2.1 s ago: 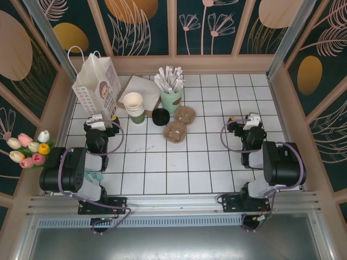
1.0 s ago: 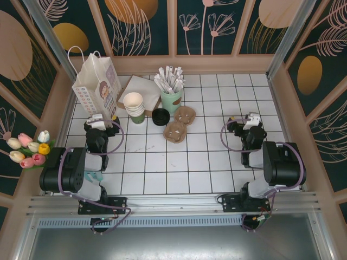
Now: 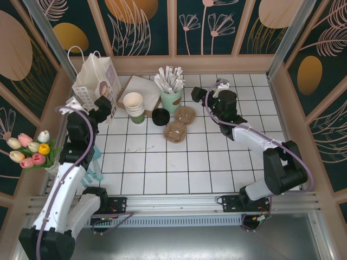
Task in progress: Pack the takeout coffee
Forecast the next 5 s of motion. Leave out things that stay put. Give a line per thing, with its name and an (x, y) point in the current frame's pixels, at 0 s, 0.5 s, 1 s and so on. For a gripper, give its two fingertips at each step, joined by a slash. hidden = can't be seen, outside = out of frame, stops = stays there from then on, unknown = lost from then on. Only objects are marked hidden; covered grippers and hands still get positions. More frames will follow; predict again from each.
green paper cup: (134, 105) (134, 105) (134, 105) (134, 104) (134, 104) (133, 104) (134, 102) (136, 100) (135, 97) (137, 109) (140, 125)
robot's left gripper: (86, 110)/(102, 98) (110, 105)/(125, 95) (116, 101)/(126, 96) (121, 102)/(125, 101) (122, 102)/(125, 101) (123, 101)/(123, 101) (120, 93)/(120, 93) (123, 98)/(123, 98) (123, 97)/(123, 97) (116, 85)/(116, 85) (127, 126)/(127, 126)
robot's right gripper: (196, 88)/(211, 92) (189, 89)/(204, 94) (189, 90)/(204, 94) (189, 90)/(205, 94) (189, 90)/(205, 94) (189, 91)/(205, 94) (189, 91)/(205, 94) (189, 91)/(205, 94) (183, 95)/(199, 95) (174, 99)/(188, 102) (167, 107)/(177, 112)

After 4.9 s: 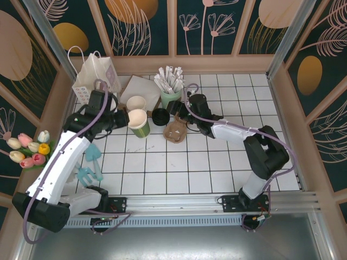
green paper cup: (139, 123) (145, 133) (149, 140) (152, 140) stops
brown pulp cup carrier: (179, 125) (179, 125) (182, 124) (188, 123) stops
robot's left gripper: (126, 118)/(126, 118) (135, 133)/(135, 133) (138, 136)/(139, 136) (142, 136)/(145, 135) (144, 134)/(151, 134) (142, 137)/(150, 136) (145, 138)/(157, 136) (141, 134)/(158, 132) (139, 134)/(156, 131) (138, 133)/(156, 131) (138, 128)/(156, 123)
robot's right gripper: (168, 106)/(179, 111) (162, 113)/(171, 117) (161, 116)/(171, 120) (168, 114)/(178, 119) (166, 112)/(174, 115) (166, 112)/(172, 114) (167, 114)/(172, 115) (167, 115)/(171, 115) (168, 114)/(171, 114) (169, 112)/(171, 112) (170, 112)/(172, 111)

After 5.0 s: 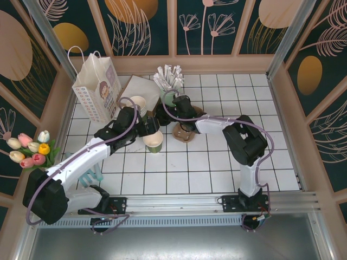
black cup lid: (164, 112) (163, 112) (163, 111) (162, 110) (162, 109) (164, 99) (168, 94) (170, 91) (171, 88) (169, 83) (168, 94)
robot's left gripper: (138, 128)/(156, 124) (143, 119)/(156, 114) (147, 117)/(158, 113) (150, 116)/(159, 113) (154, 115)/(156, 114) (157, 99)/(159, 99) (163, 94)/(165, 95) (165, 93)/(167, 93) (162, 97)/(173, 105) (147, 92)/(160, 102) (146, 87)/(158, 89)
robot's right gripper: (170, 112)/(172, 112) (168, 112)/(170, 112) (168, 112)/(170, 112) (167, 108)/(168, 108) (168, 109)/(171, 109) (175, 101)/(185, 98) (170, 96)/(176, 89) (172, 92)/(174, 90) (173, 86)/(175, 83) (171, 82)/(171, 78) (167, 94)/(166, 93)

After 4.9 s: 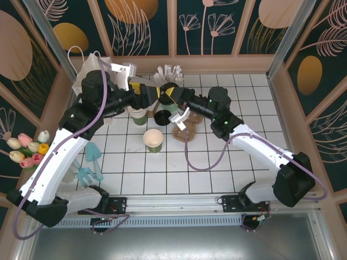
black cup lid: (169, 94) (167, 96) (167, 97) (167, 98) (166, 99) (166, 99) (165, 100) (164, 105) (156, 115) (150, 132) (150, 135)
robot's left gripper: (145, 86)/(158, 89) (151, 92)/(159, 92) (156, 94)/(161, 94) (156, 96)/(158, 96) (157, 98)/(159, 98) (157, 101)/(159, 101) (158, 99)/(159, 99) (154, 104)/(155, 104) (147, 112)/(147, 112) (141, 133)/(141, 133) (143, 134)/(143, 134)
robot's right gripper: (168, 94)/(167, 92) (166, 96)/(165, 95) (166, 97)/(165, 96) (165, 99)/(164, 98) (165, 99)/(164, 98) (164, 102)/(163, 100) (161, 109)/(155, 93) (163, 113)/(174, 89) (180, 92)/(193, 94) (171, 117)/(179, 122) (165, 127)/(172, 131)

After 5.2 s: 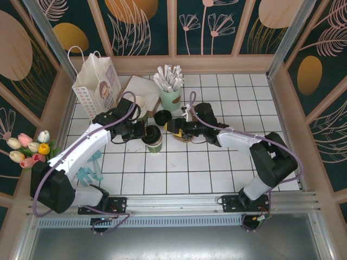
robot's right gripper: (164, 129)/(170, 132) (162, 132)/(168, 135) (162, 135)/(167, 137) (162, 138)/(166, 139) (162, 138)/(166, 140) (163, 139)/(167, 141) (165, 136)/(170, 138) (165, 127)/(169, 130) (162, 130)/(166, 133) (162, 130)/(166, 132) (160, 133)/(170, 131)

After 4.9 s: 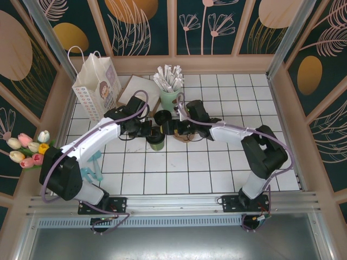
robot's right gripper: (161, 130)/(170, 130) (157, 139)/(167, 132) (154, 141)/(165, 131) (154, 140)/(164, 130) (154, 139)/(165, 129) (163, 127)/(175, 126) (161, 124)/(172, 127) (164, 128)/(173, 132) (162, 128)/(173, 131) (158, 131)/(166, 133) (159, 132)/(166, 133)

